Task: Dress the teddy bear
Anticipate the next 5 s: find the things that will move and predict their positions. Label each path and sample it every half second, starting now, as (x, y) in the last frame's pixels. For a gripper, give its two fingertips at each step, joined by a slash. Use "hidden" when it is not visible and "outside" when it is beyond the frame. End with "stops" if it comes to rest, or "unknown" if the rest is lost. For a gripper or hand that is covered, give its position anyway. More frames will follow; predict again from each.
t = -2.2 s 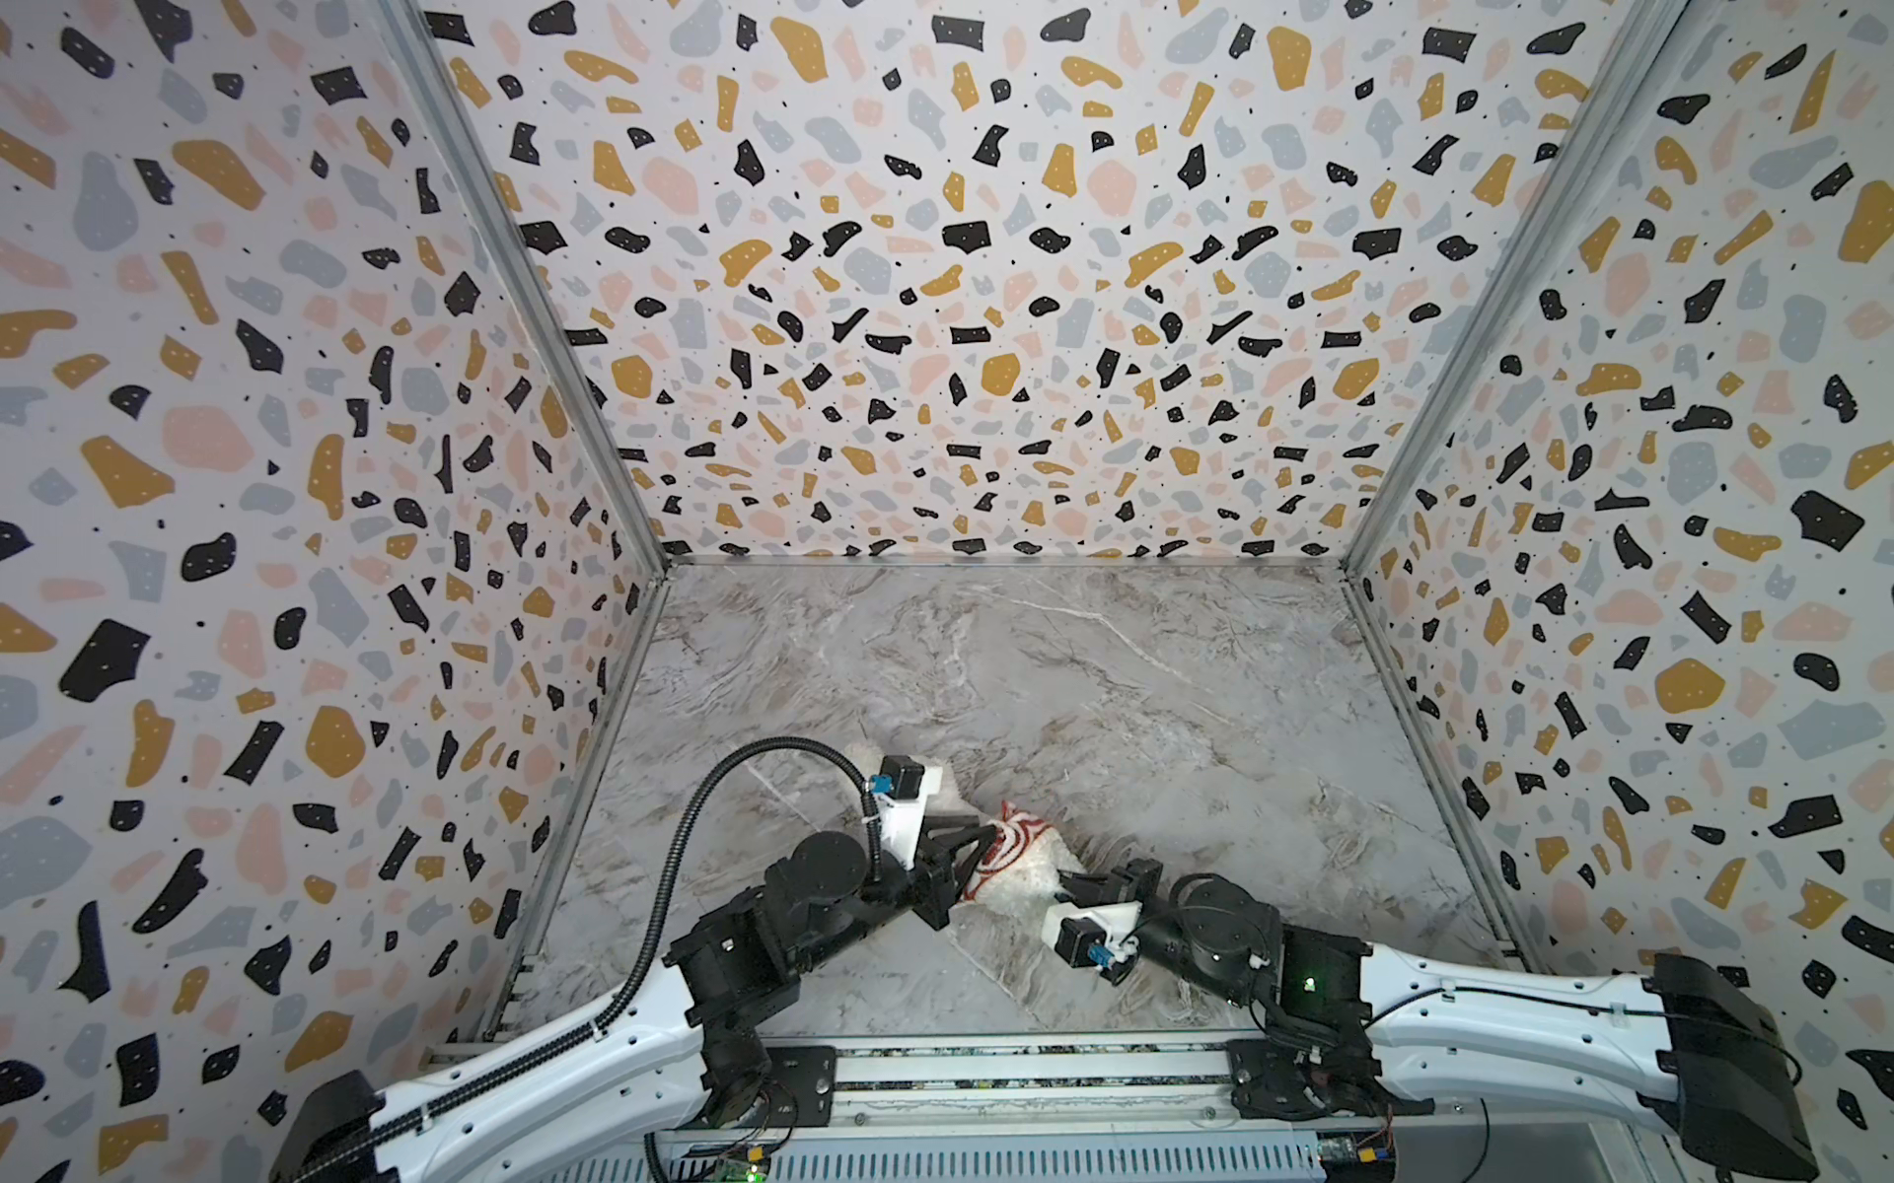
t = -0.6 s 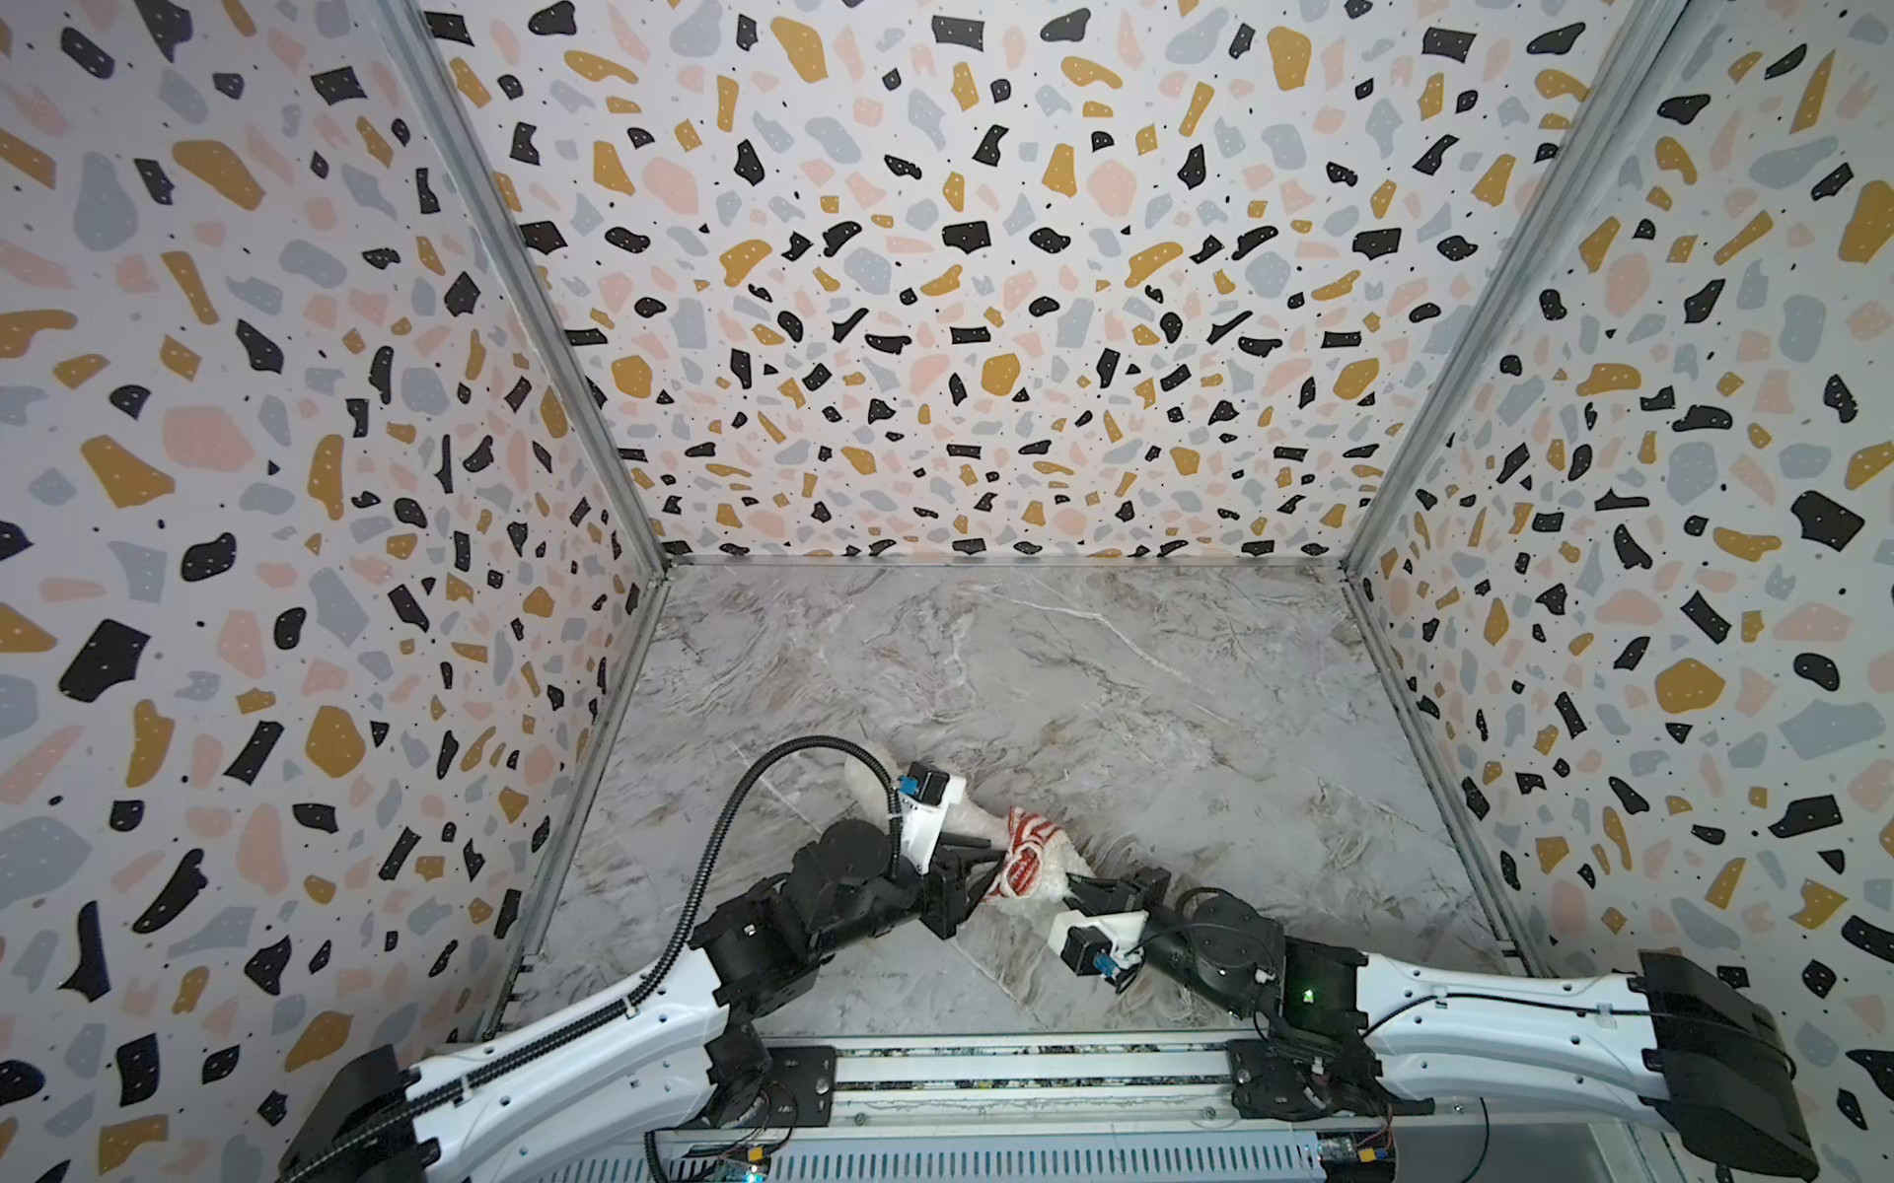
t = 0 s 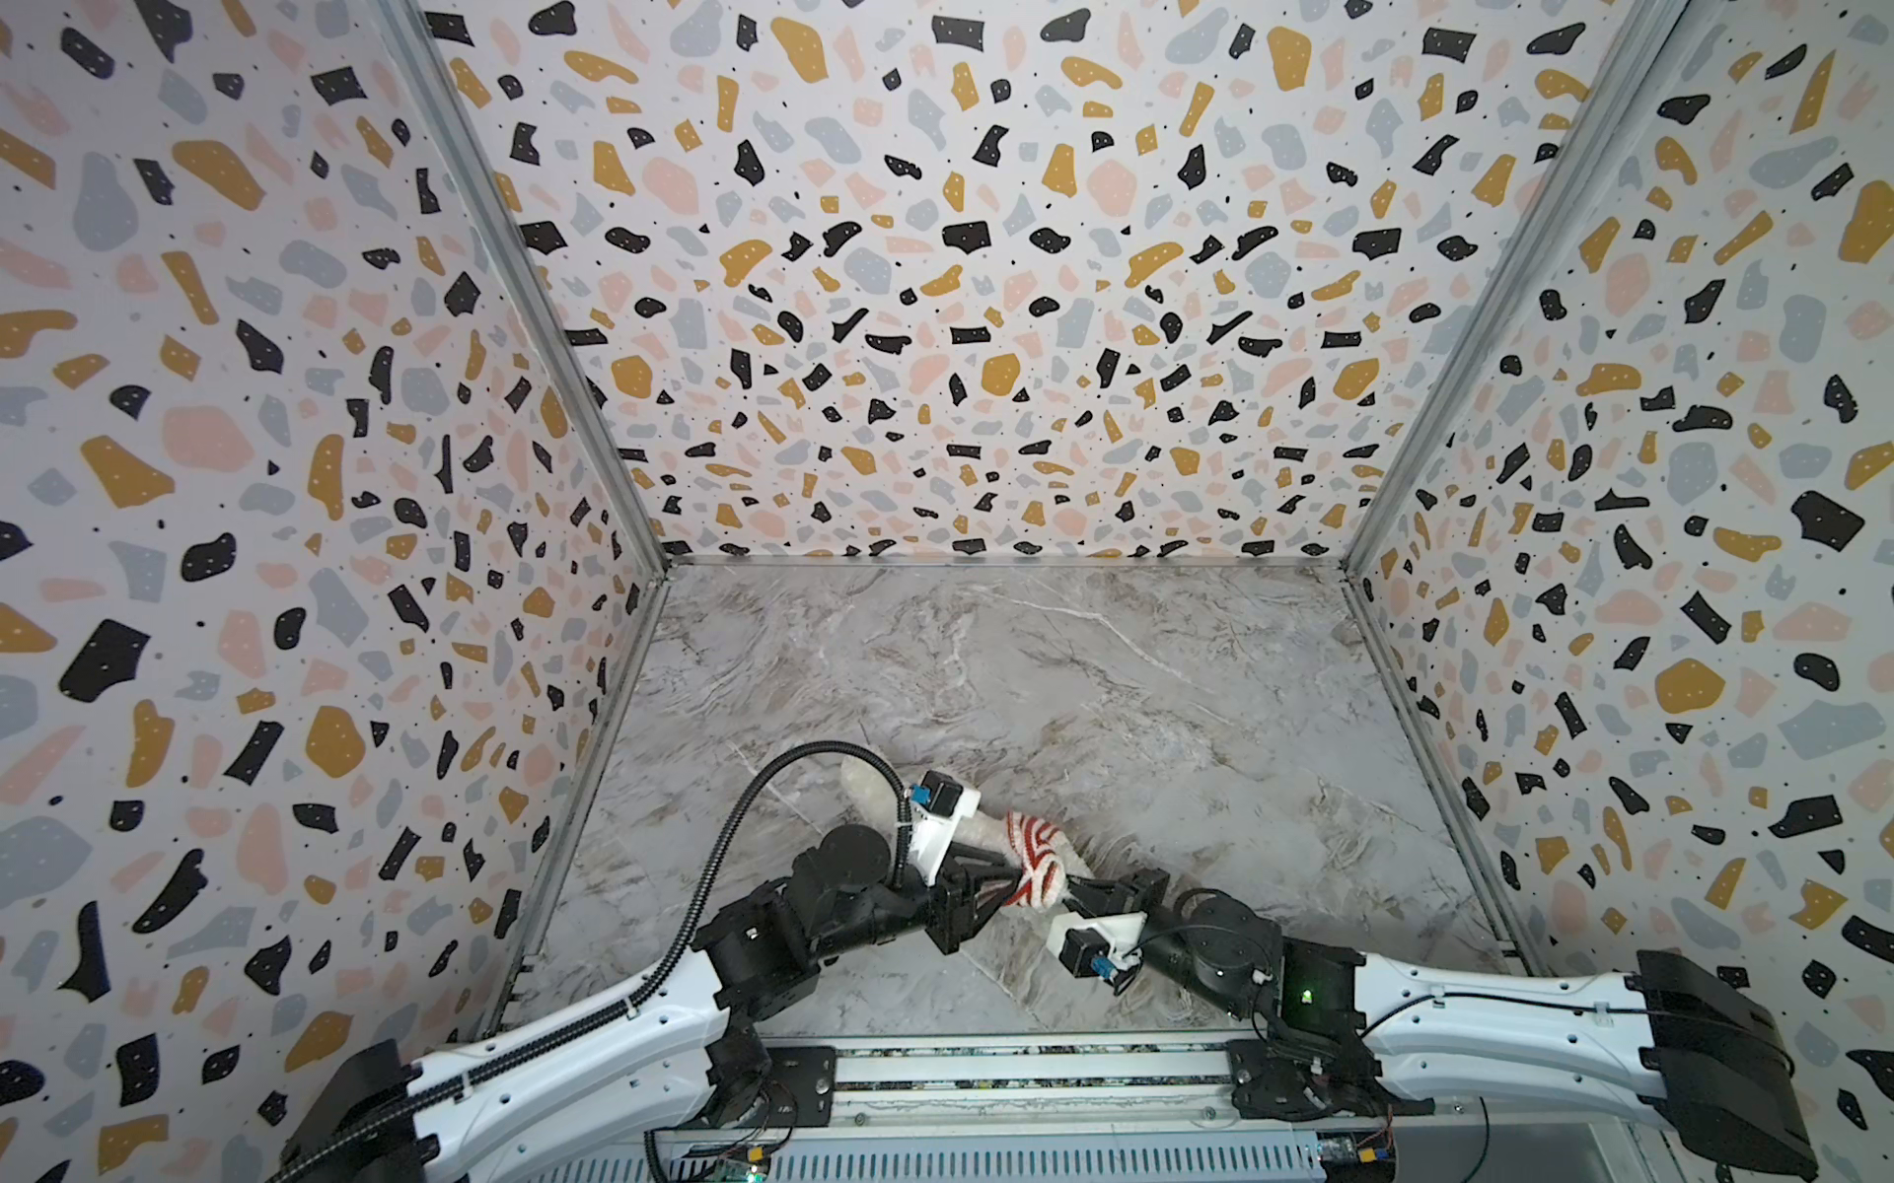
striped sweater: (1030, 858) (1027, 858) (1021, 858) (1004, 848) (1000, 848) (997, 847) (990, 845) (979, 840) (947, 823) stops
robot's left gripper: (1009, 864)/(1025, 881) (1017, 875)/(1025, 884) (1002, 860)/(1003, 860) (934, 815)/(934, 816) (917, 809)/(918, 809) (952, 839)/(970, 848) (972, 846)/(972, 846) (917, 793)/(917, 793) (877, 773)/(878, 773) (859, 780)/(860, 780) (886, 769)/(895, 769)

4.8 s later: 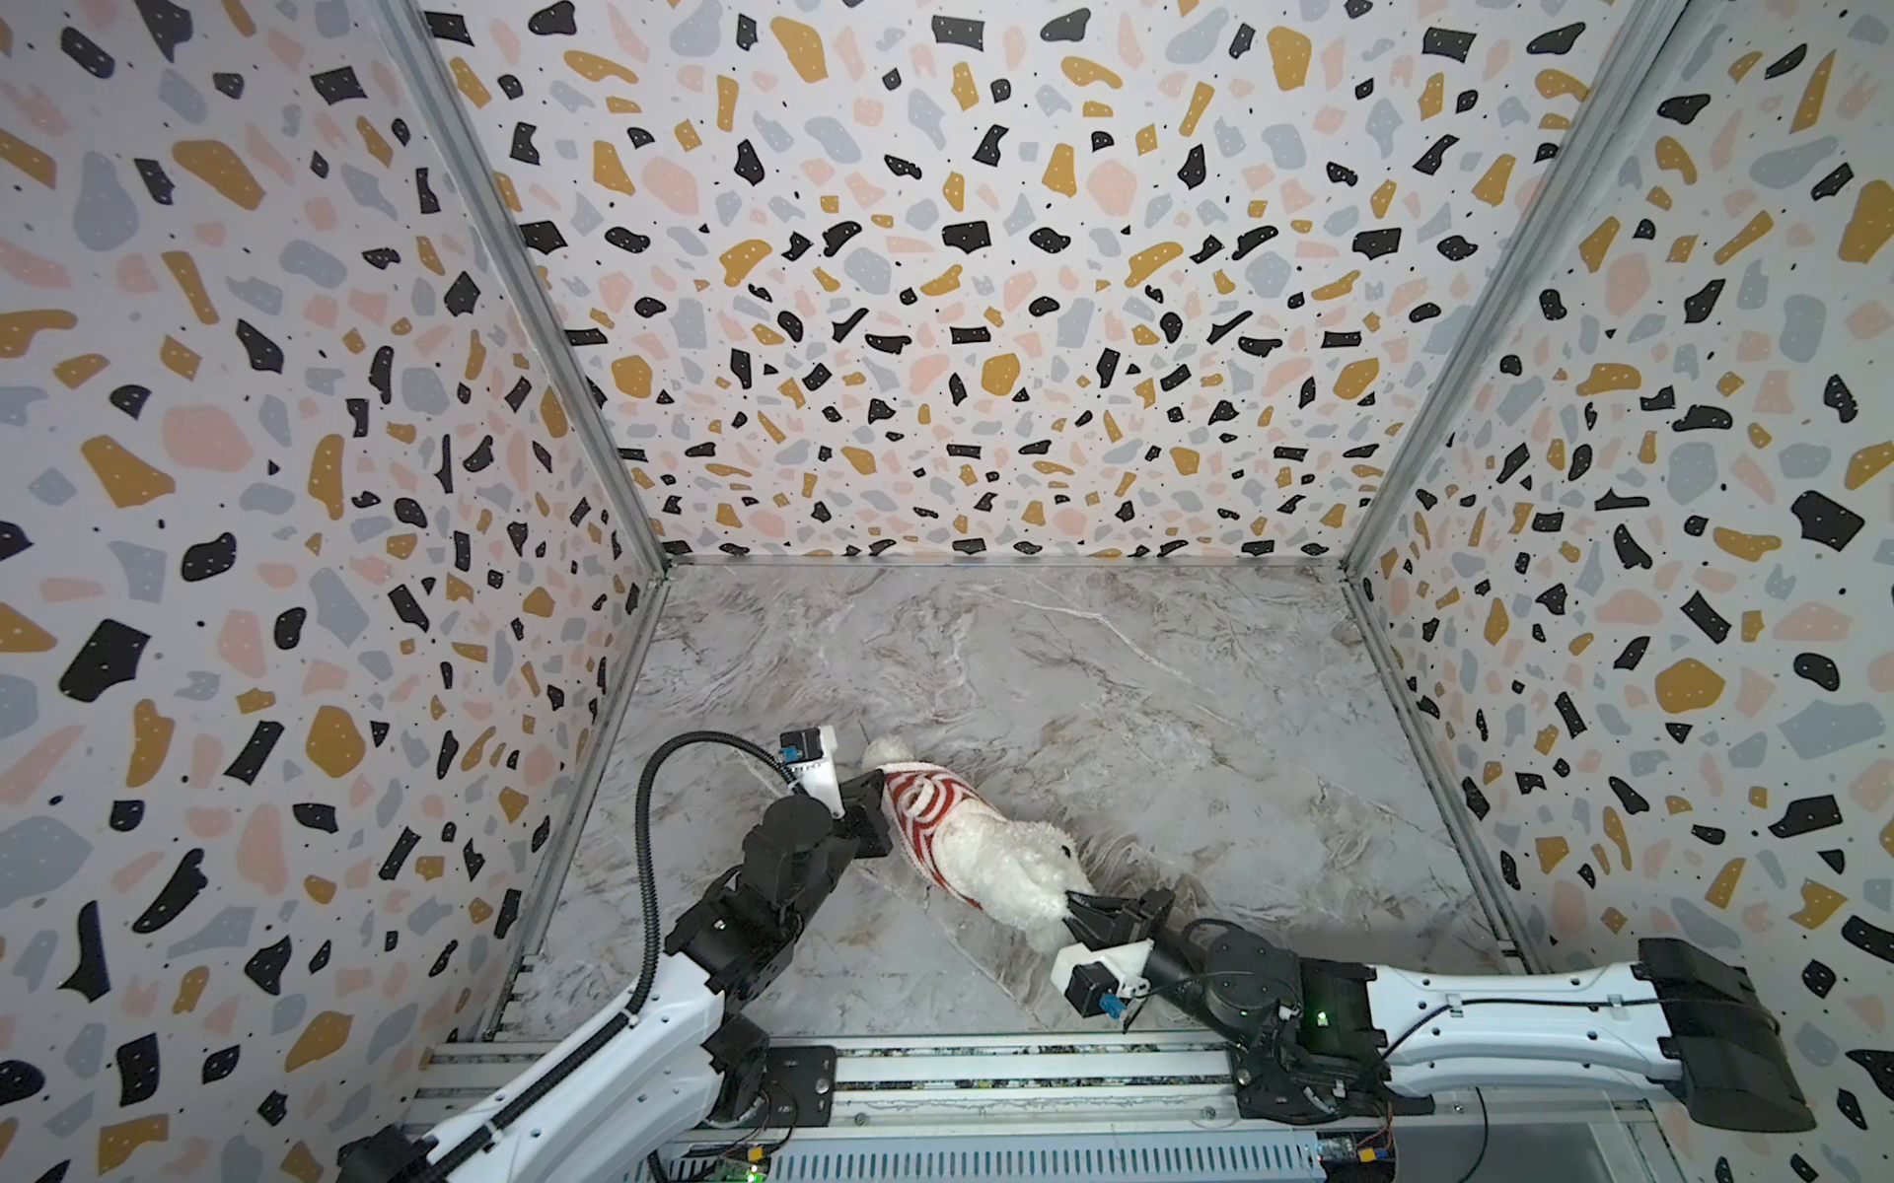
white teddy bear: (980, 846) (989, 804) (1020, 741) (1039, 738) (1041, 747) (1044, 756) (1030, 791) (1015, 823) (1013, 825) (1006, 825) (1017, 807)
striped sweater: (932, 822) (949, 796) (994, 727) (1004, 728) (1006, 748) (1008, 767) (996, 797) (985, 819) (988, 817) (985, 810) (1002, 801)
robot's left gripper: (879, 774)/(879, 774) (847, 765)/(893, 767) (881, 747)/(928, 769) (995, 761)/(1036, 804) (1014, 770)/(1038, 796) (1039, 773)/(1040, 774) (1007, 771)/(1008, 772) (1011, 793)/(1012, 794) (1007, 792)/(1008, 794) (1003, 792)/(1004, 793) (951, 799)/(973, 815)
robot's right gripper: (1048, 899)/(1050, 894) (1038, 785)/(1041, 781) (1066, 740)/(1069, 739) (1074, 739)/(1077, 738) (1074, 741)/(1077, 740) (1075, 741)/(1080, 739) (1053, 814)/(1080, 767) (1032, 837)/(1055, 785) (1034, 834)/(1047, 803) (1030, 818)/(1030, 817) (1087, 788)/(1088, 786)

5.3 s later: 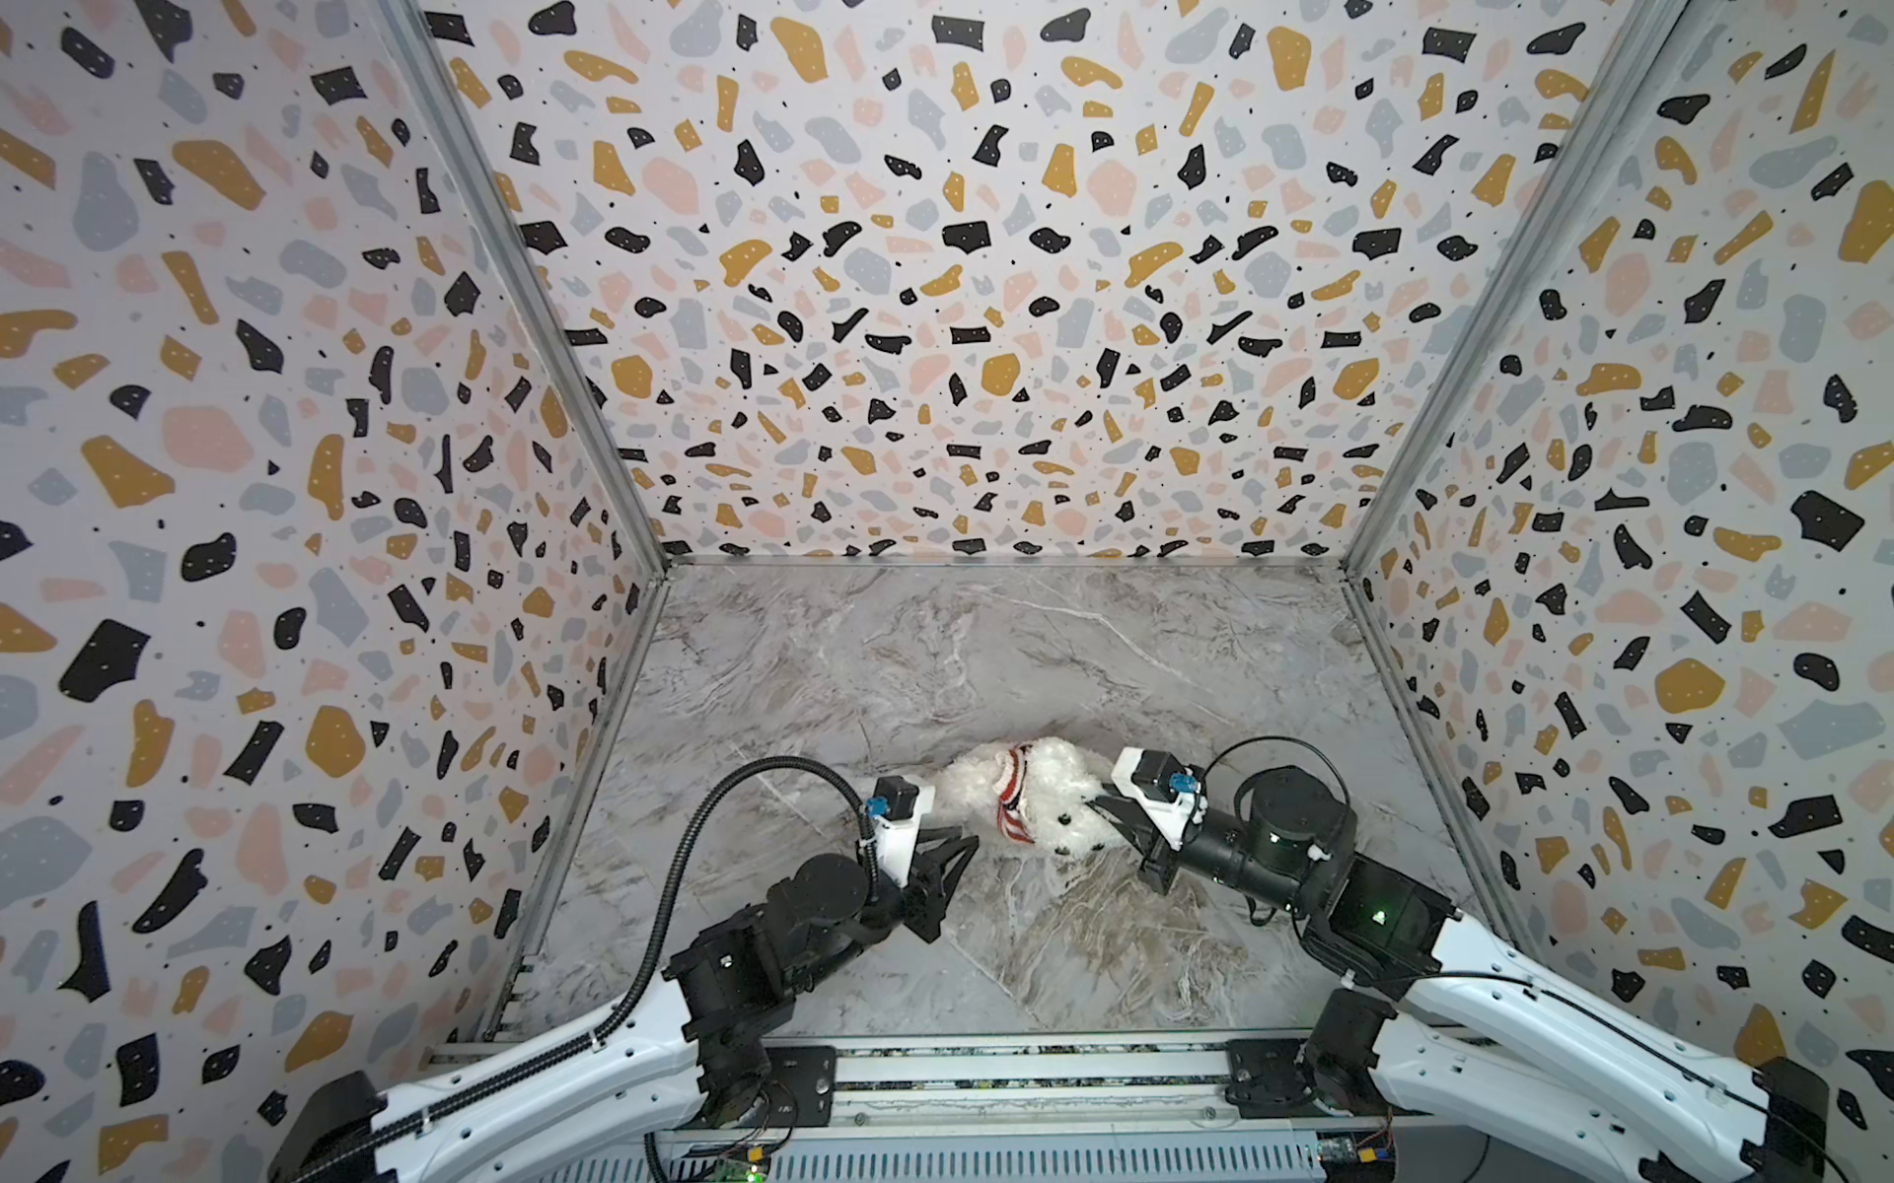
striped sweater: (1012, 796) (1006, 799) (1003, 799) (1003, 799) (986, 791) (971, 785) (968, 788) (971, 792) (978, 799) (983, 806) (993, 799)
robot's left gripper: (962, 832)/(977, 841) (979, 819)/(994, 828) (987, 817)/(1001, 827) (1003, 815)/(1004, 816) (949, 772)/(949, 772) (915, 761)/(916, 761) (906, 772)/(907, 772) (919, 786)/(919, 786) (919, 798)/(920, 799) (905, 795)/(905, 795) (923, 794)/(925, 795)
robot's right gripper: (1082, 794)/(1083, 791) (1078, 799)/(1079, 796) (1074, 801)/(1075, 799) (1074, 803)/(1075, 800) (1075, 807)/(1075, 805) (1075, 825)/(1076, 823) (1084, 821)/(1085, 819) (1079, 801)/(1080, 799) (1083, 777)/(1085, 775) (1100, 765)/(1102, 764) (1088, 754)/(1090, 752)

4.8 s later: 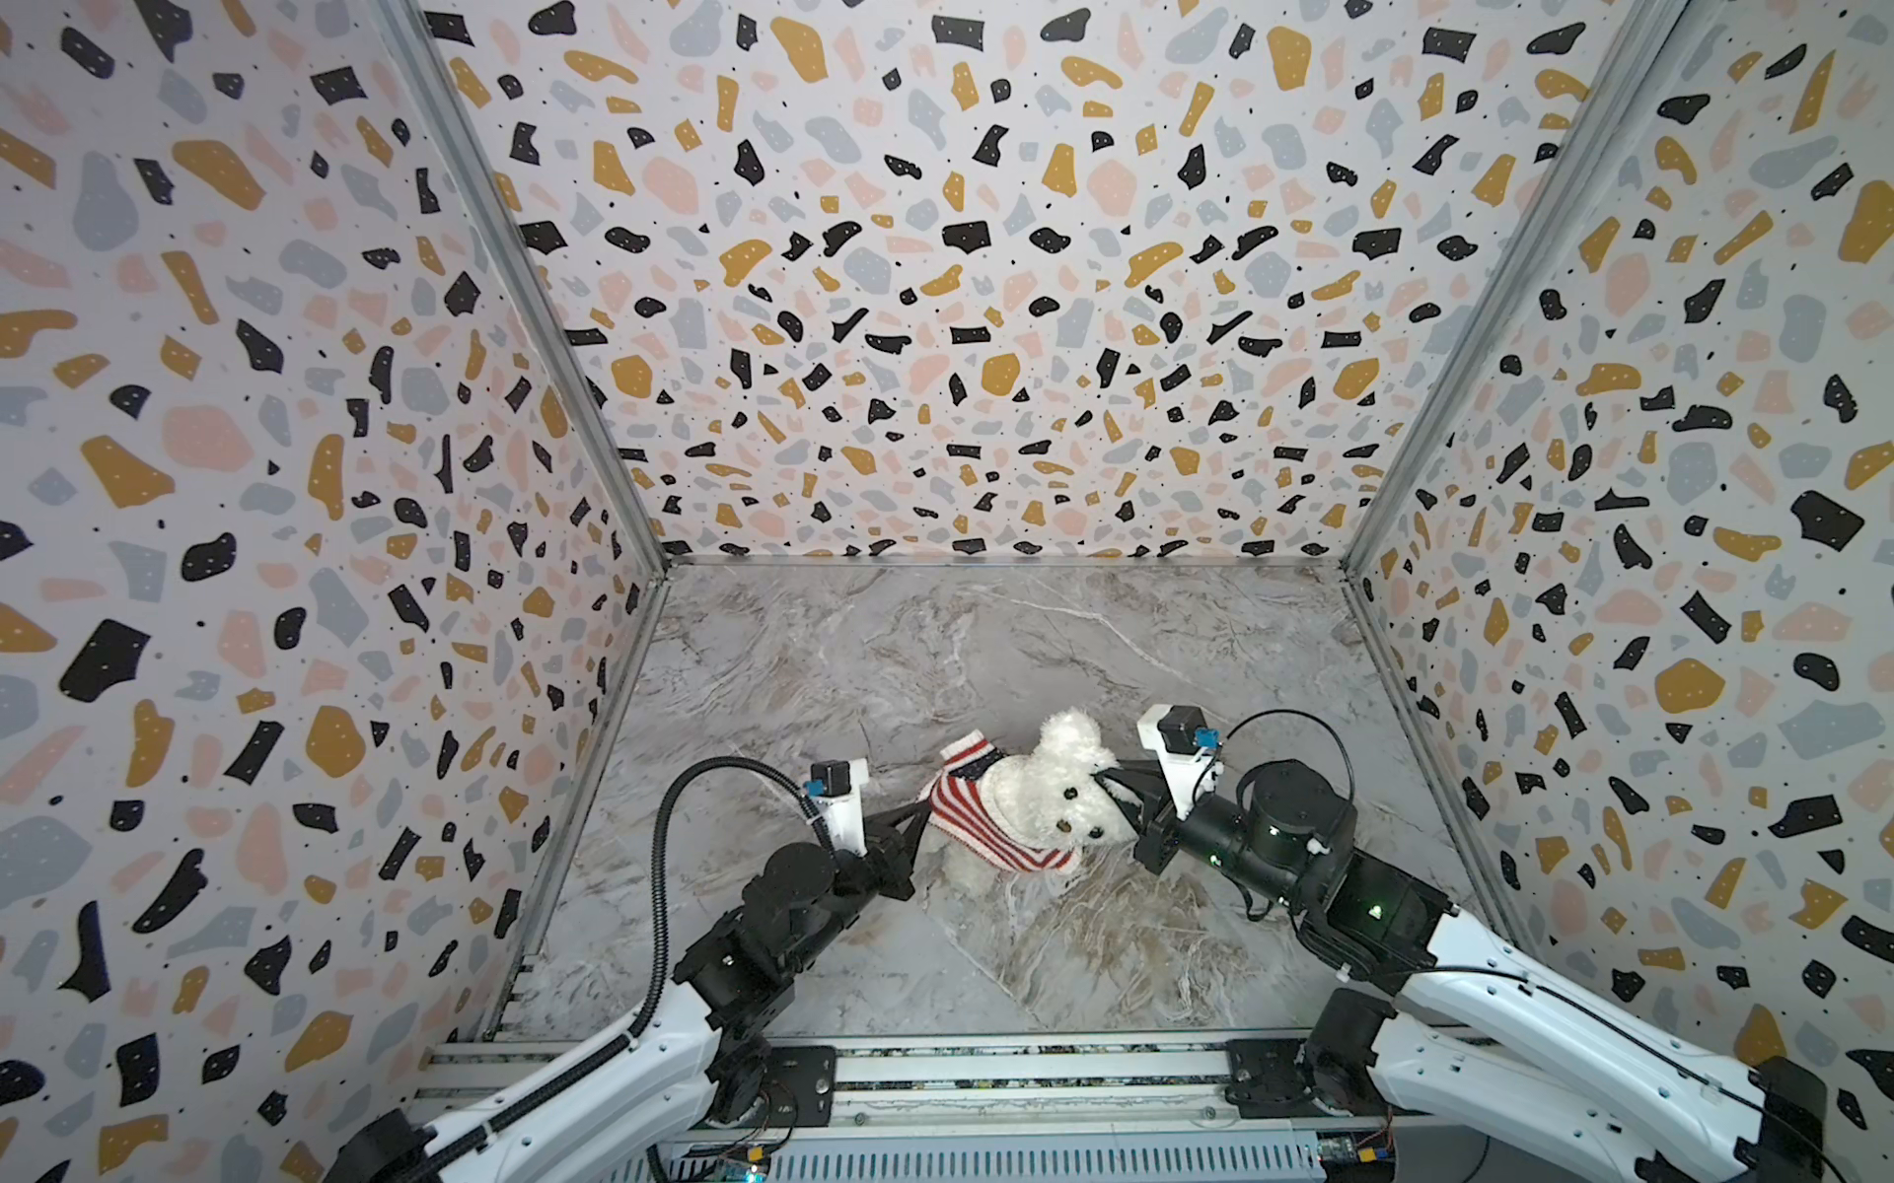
white teddy bear: (1030, 801) (1032, 784) (1049, 775) (1079, 778) (1086, 778) (1092, 778) (1089, 778) (1077, 772) (1071, 789) (1060, 814) (1060, 823)
striped sweater: (988, 807) (1005, 787) (1041, 778) (1063, 781) (1068, 781) (1074, 781) (1051, 778) (1048, 772) (1020, 780) (991, 802) (991, 814)
robot's left gripper: (925, 805)/(925, 806) (904, 786)/(937, 791) (951, 833)/(977, 837) (1014, 813)/(1033, 814) (1040, 810)/(1054, 810) (1041, 808)/(1042, 808) (991, 802)/(991, 802) (994, 800)/(994, 800) (966, 798)/(996, 808) (913, 774)/(939, 776) (942, 795)/(956, 796)
robot's right gripper: (1096, 766)/(1097, 764) (1089, 753)/(1091, 752) (1141, 731)/(1143, 731) (1165, 746)/(1167, 746) (1169, 750)/(1171, 750) (1178, 750)/(1180, 750) (1179, 750)/(1181, 750) (1162, 750)/(1163, 750) (1134, 780)/(1135, 778) (1127, 822)/(1128, 819) (1124, 824)/(1125, 821)

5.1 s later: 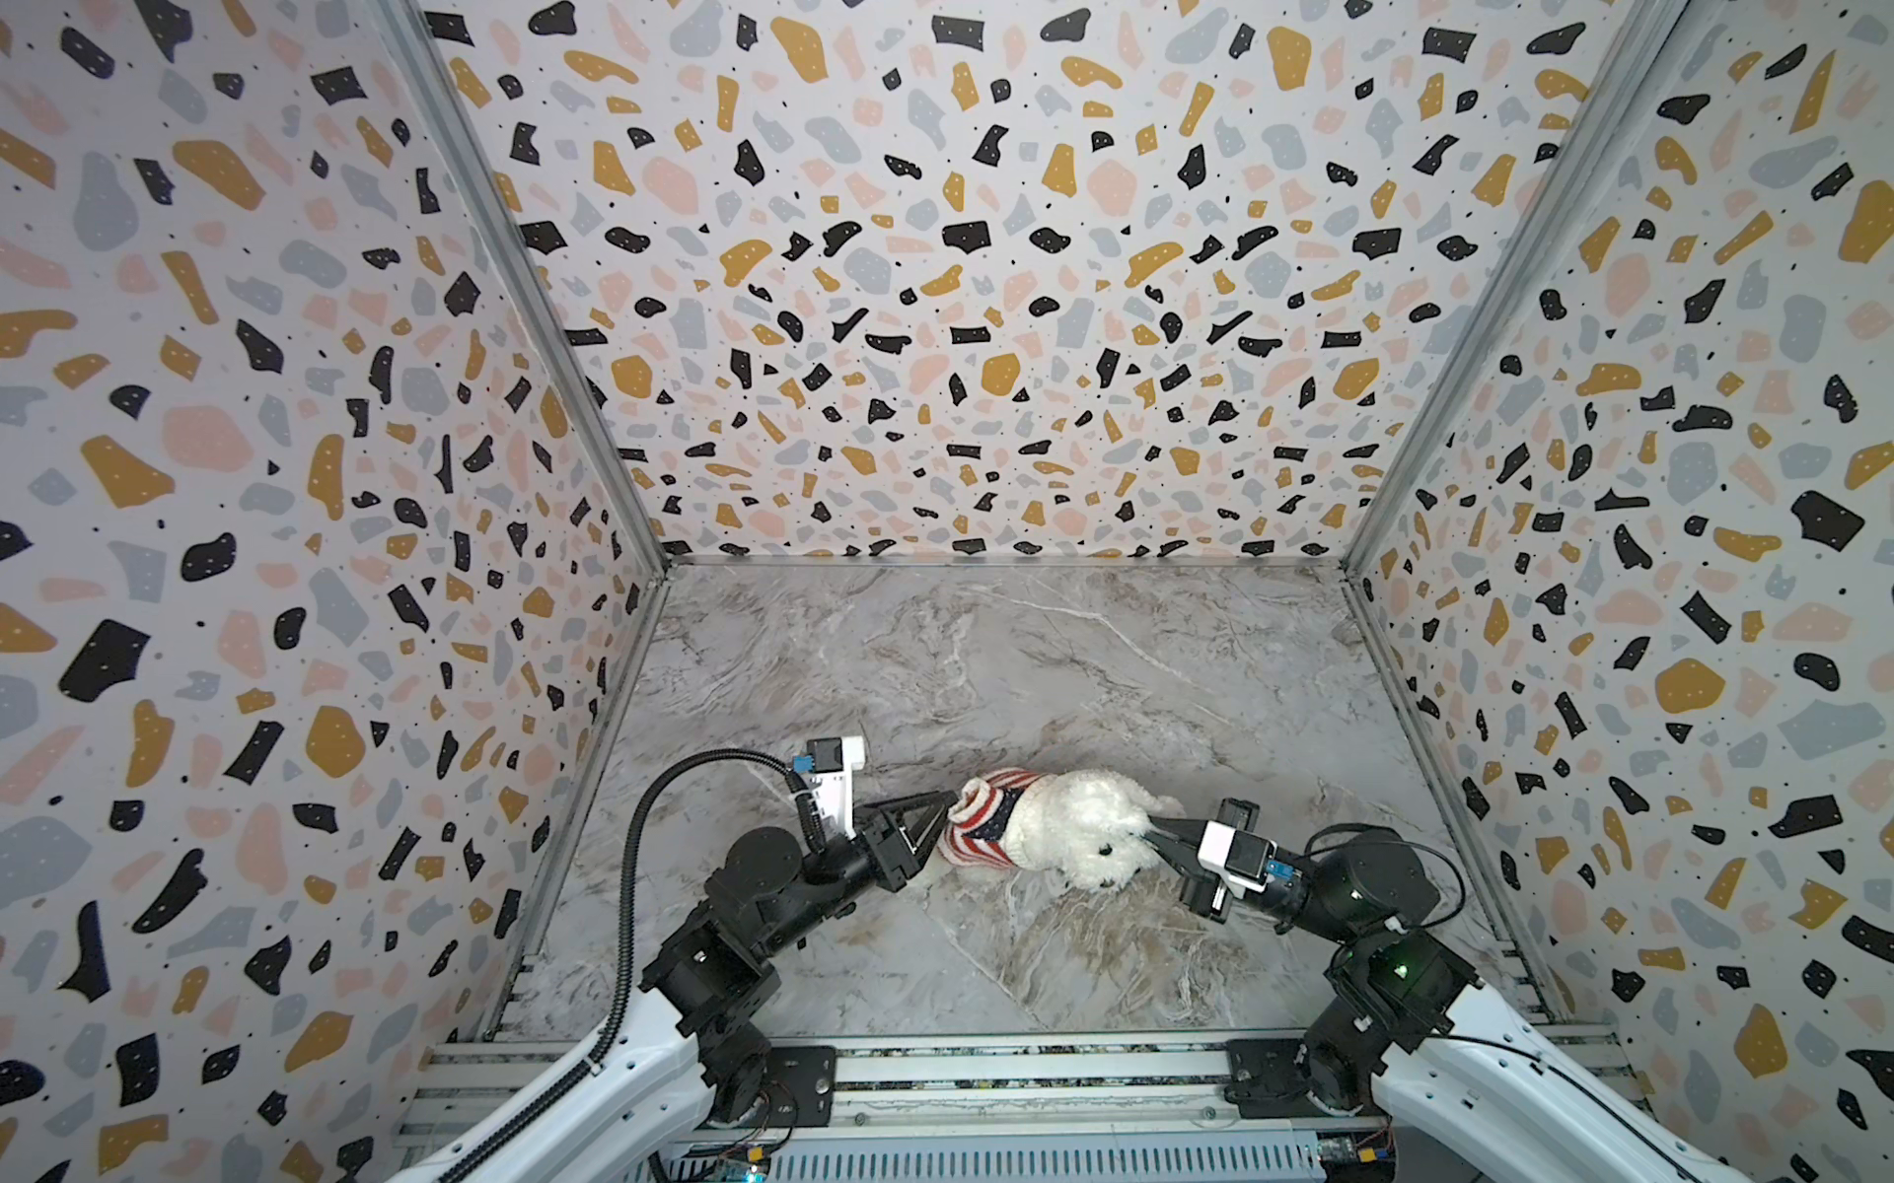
robot's right gripper: (1124, 823)/(1125, 821) (1119, 820)/(1120, 817) (1125, 819)/(1127, 816) (1126, 819)/(1127, 816) (1134, 813)/(1136, 810) (1132, 814)/(1134, 812) (1146, 787)/(1148, 785) (1154, 781)/(1155, 779) (1138, 795)/(1140, 793) (1122, 805)/(1123, 802) (1103, 822)/(1104, 819)

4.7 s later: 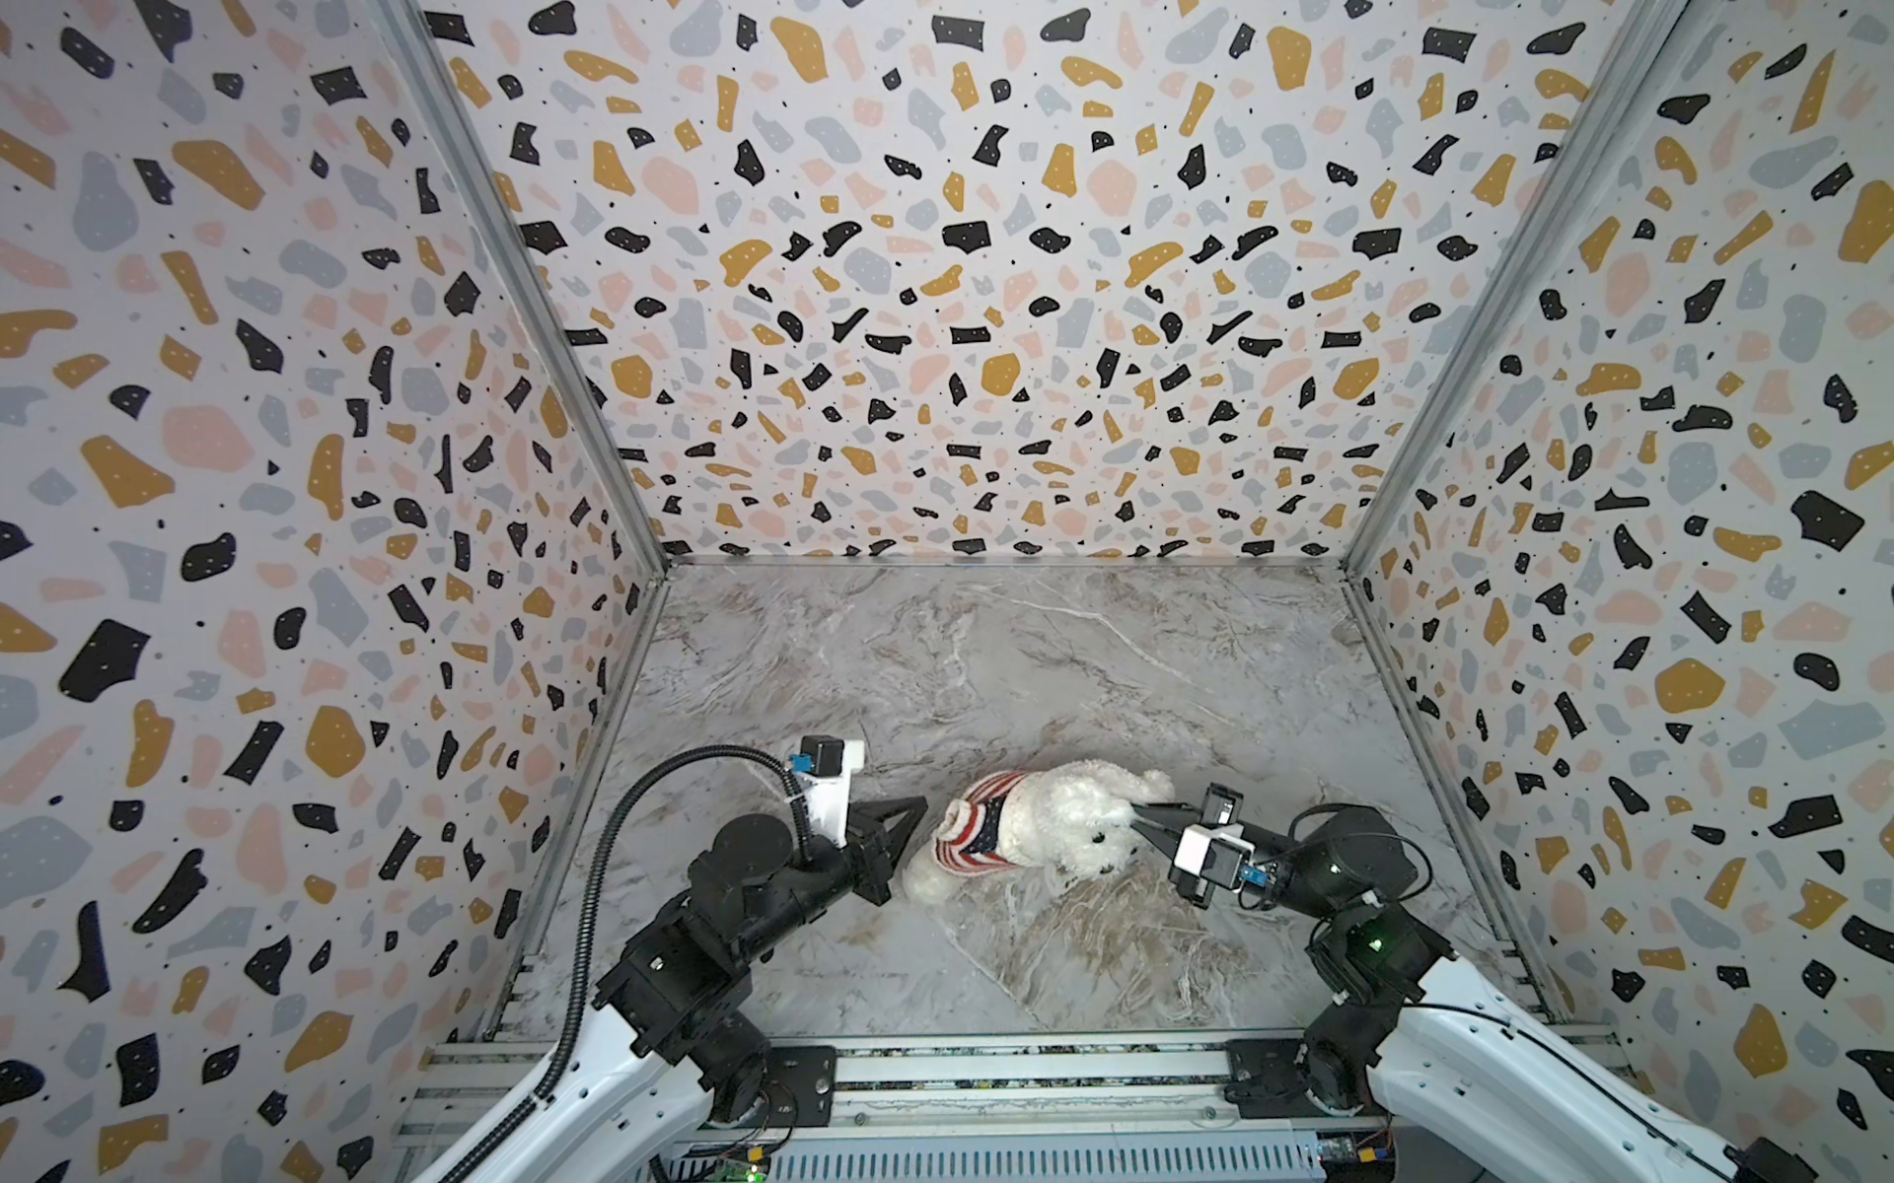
white teddy bear: (1039, 828) (1036, 843) (1036, 841) (1036, 840) (1037, 840) (1044, 839) (1051, 838) (1058, 836) (1066, 832) stops
striped sweater: (977, 825) (968, 849) (971, 847) (974, 846) (976, 846) (986, 846) (995, 846) (1006, 846) (1021, 847) (1036, 849) (1042, 846)
robot's left gripper: (925, 804)/(926, 804) (940, 827)/(941, 827) (938, 831)/(938, 832) (950, 841)/(950, 841) (957, 845)/(957, 845) (968, 846)/(977, 852) (976, 842)/(988, 850) (992, 856)/(1006, 868) (1009, 843)/(1023, 854) (1032, 859)/(1036, 863) (1031, 849)/(1045, 860)

